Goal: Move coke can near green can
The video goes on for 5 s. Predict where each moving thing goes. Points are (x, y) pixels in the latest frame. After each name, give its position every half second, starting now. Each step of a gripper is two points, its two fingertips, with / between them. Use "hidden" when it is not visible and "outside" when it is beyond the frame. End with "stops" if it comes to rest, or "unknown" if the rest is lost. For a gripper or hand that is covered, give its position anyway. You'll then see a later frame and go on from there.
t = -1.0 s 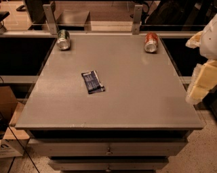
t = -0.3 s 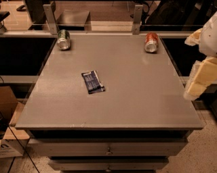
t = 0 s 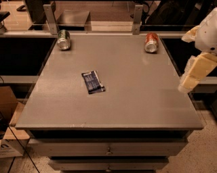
red coke can: (151, 43) (151, 43) (151, 43) (151, 43) (151, 43) (151, 43) (151, 43) (151, 43) (151, 43) (150, 42) (148, 39)
robot gripper: (182, 90)/(183, 39) (176, 78)/(183, 34) (173, 77)/(183, 34) (164, 59)/(182, 24) (158, 50)/(181, 20) (153, 46)/(177, 21) (144, 46)/(169, 24) (135, 45)/(161, 28) (129, 46)/(156, 32) (130, 47)/(155, 34) (131, 45)/(153, 34)

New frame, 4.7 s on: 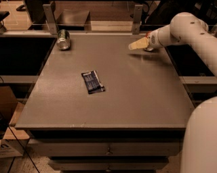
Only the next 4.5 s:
red coke can: (150, 41) (146, 38) (143, 35) (133, 28) (124, 25) (120, 25) (109, 30) (94, 38) (78, 46) (77, 46)
robot gripper: (130, 47)/(155, 35) (132, 44)/(152, 33) (133, 41)/(150, 32) (128, 35)/(141, 27) (121, 33)/(132, 24) (117, 34)/(129, 24) (107, 39)/(117, 28) (94, 47)/(102, 35) (80, 55)/(86, 42) (79, 56)/(85, 42)

